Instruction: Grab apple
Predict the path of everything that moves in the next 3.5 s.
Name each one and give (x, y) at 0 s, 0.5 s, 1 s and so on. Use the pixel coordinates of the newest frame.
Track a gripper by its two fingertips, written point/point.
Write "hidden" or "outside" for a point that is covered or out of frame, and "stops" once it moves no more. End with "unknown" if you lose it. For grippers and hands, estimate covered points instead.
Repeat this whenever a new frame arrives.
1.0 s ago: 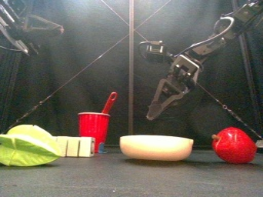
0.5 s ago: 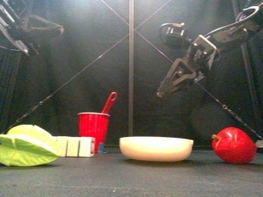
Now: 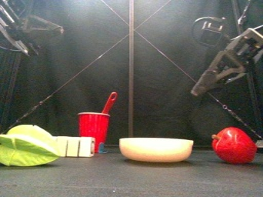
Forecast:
right gripper: (192, 93)/(196, 95) (219, 108)/(244, 97) (219, 121)/(248, 113) (218, 135)/(250, 136) (215, 143)/(245, 144) (213, 150)/(242, 151) (214, 150)/(242, 153) (217, 150)/(241, 153)

